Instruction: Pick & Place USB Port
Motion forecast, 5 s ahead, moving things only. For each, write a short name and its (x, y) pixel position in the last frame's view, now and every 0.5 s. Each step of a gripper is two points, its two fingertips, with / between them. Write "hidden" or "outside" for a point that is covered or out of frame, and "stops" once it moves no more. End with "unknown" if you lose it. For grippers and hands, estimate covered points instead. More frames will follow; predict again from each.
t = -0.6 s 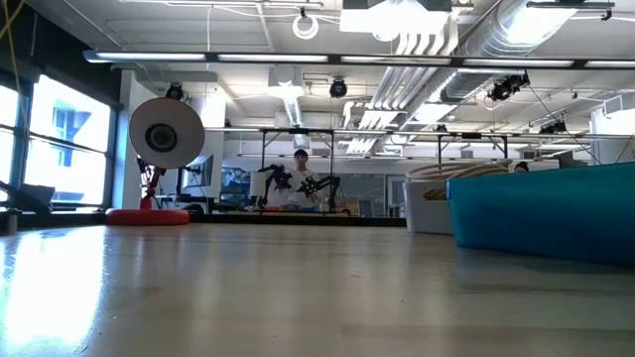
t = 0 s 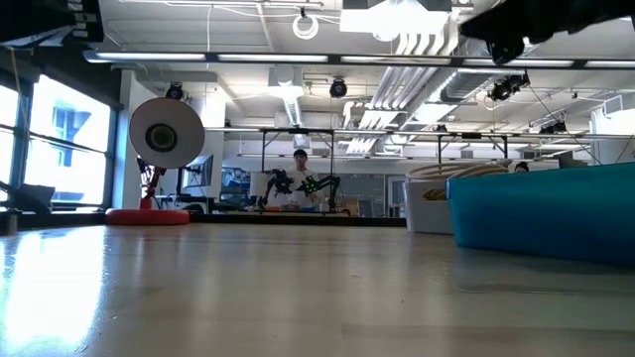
robot's left gripper: (73, 11)/(73, 11) (40, 23)/(40, 23) (25, 26)/(25, 26) (28, 31)/(28, 31) (43, 36)/(43, 36) (67, 42)/(67, 42) (102, 59)/(102, 59) (134, 84)/(134, 84) (140, 96)/(140, 96) (147, 105)/(147, 105) (149, 107)/(149, 107)
robot's right gripper: (460, 22)/(460, 22) (459, 54)/(459, 54) (463, 85)/(463, 85) (465, 111)/(465, 111) (472, 109)/(472, 109) (482, 101)/(482, 101) (481, 96)/(481, 96) (482, 97)/(482, 97) (482, 98)/(482, 98) (483, 109)/(483, 109) (483, 109)/(483, 109)

